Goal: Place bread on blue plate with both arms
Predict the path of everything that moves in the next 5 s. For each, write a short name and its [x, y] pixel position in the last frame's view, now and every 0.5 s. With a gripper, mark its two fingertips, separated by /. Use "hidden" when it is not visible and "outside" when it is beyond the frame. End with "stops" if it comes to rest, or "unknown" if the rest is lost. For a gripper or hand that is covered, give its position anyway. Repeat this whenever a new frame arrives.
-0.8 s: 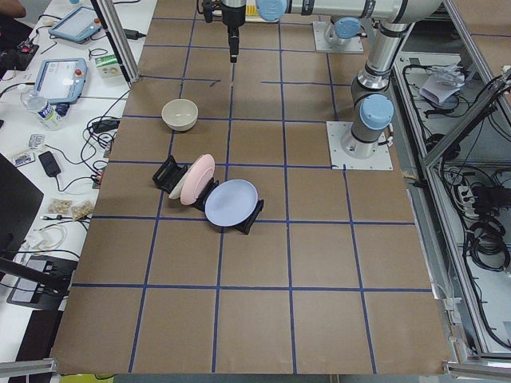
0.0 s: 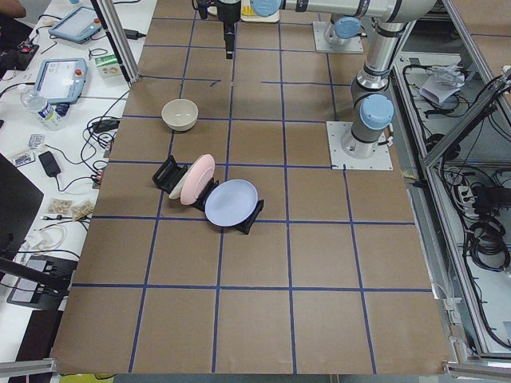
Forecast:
blue plate: [232, 203] [232, 203] [232, 203] [232, 203] [232, 203] [232, 203] [232, 203] [232, 203] [233, 206] [236, 193] [242, 156]
left gripper: [229, 58]/[229, 55] [225, 66]/[226, 61] [222, 77]/[224, 70] [234, 131]/[239, 123] [243, 171]/[250, 163] [246, 190]/[253, 182] [249, 208]/[256, 200] [252, 221]/[258, 214] [255, 222]/[260, 216] [257, 207]/[261, 203] [260, 168]/[264, 164]

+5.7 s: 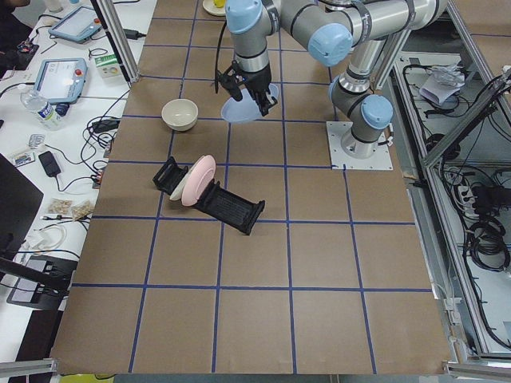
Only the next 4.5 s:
blue plate: [249, 104] [237, 70] [233, 62] [234, 68] [234, 75] stops
left gripper: [264, 115]/[267, 111] [244, 83]/[246, 80] [234, 73]/[235, 69] [231, 75]/[232, 72] [228, 78]/[228, 74] [231, 71]/[231, 67] [236, 64]/[236, 60] stops

